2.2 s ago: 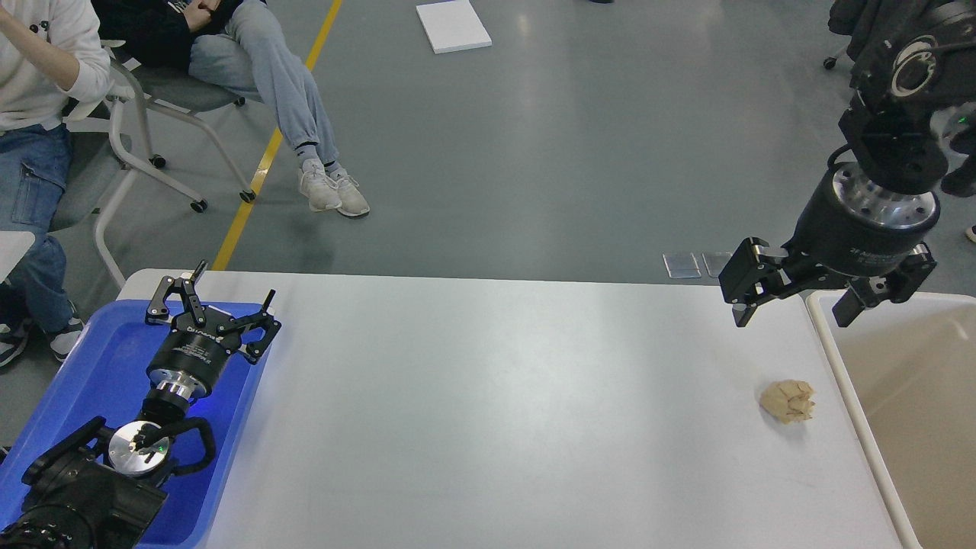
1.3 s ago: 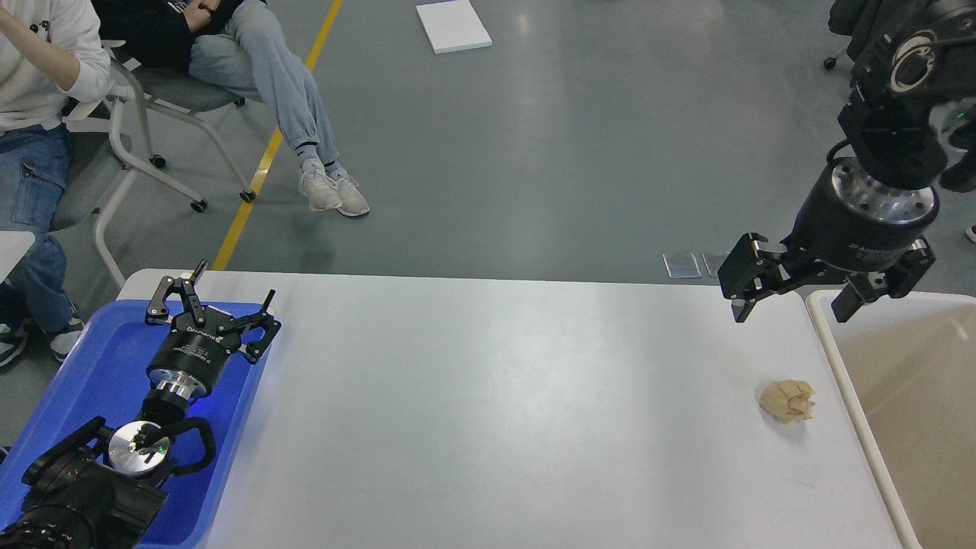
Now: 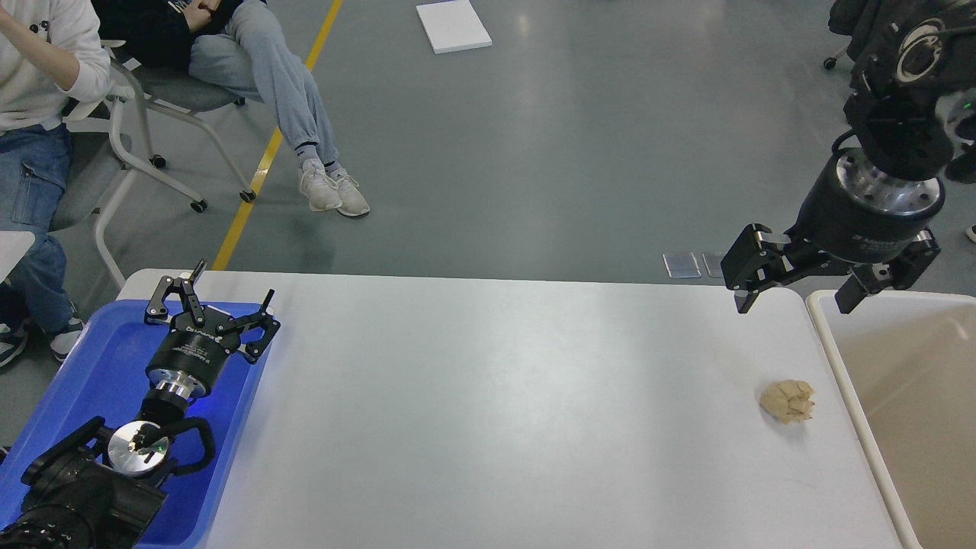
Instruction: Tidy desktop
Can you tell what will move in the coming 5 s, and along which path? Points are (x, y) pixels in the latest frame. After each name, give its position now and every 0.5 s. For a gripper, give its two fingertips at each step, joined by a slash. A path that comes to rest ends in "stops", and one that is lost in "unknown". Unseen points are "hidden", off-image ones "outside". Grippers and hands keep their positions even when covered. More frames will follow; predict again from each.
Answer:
robot's right gripper: (722, 292)/(811, 297) (726, 285)/(814, 293) (752, 296)/(839, 300) (759, 288)/(843, 296) (746, 317)/(822, 331) (751, 333)/(822, 342) (739, 355)/(804, 367) (778, 368)/(843, 385) (768, 376)/(830, 401) (774, 370)/(832, 403) (758, 369)/(811, 404)

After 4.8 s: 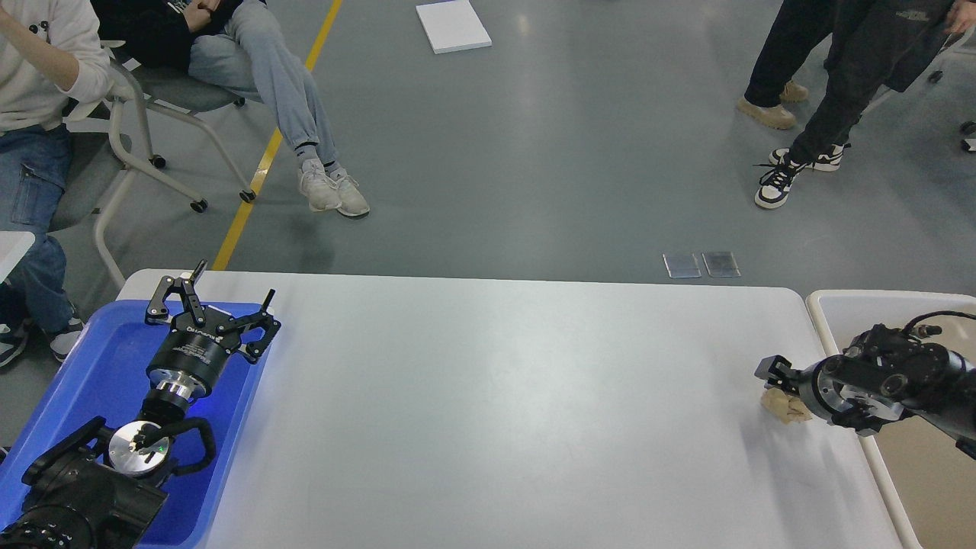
crumpled brown paper ball: (787, 401) (787, 401) (787, 402) (787, 404) (789, 384) (799, 334) (822, 279) (837, 222) (864, 233) (959, 297) hidden
robot's right gripper: (766, 370)/(821, 404) (757, 368)/(809, 404) (770, 380)/(790, 394) (777, 389)/(777, 389) (777, 366)/(777, 366) (773, 314)/(773, 314) (790, 245)/(790, 245) (792, 200)/(792, 200) (829, 216)/(829, 216) (936, 266)/(936, 266) outside

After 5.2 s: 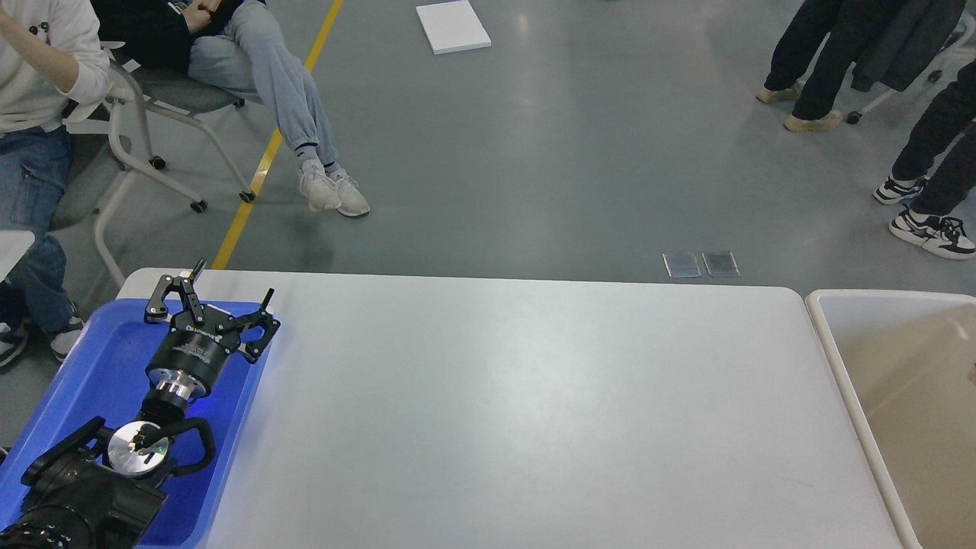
crumpled brown paper ball: hidden (974, 402) (956, 424) (930, 446) (909, 464) hidden hidden hidden hidden hidden hidden
robot's right gripper: outside outside outside outside outside outside (942, 264)/(939, 326) (822, 214)/(807, 272) (807, 206)/(763, 251) (795, 220)/(743, 259) (831, 173)/(767, 212)

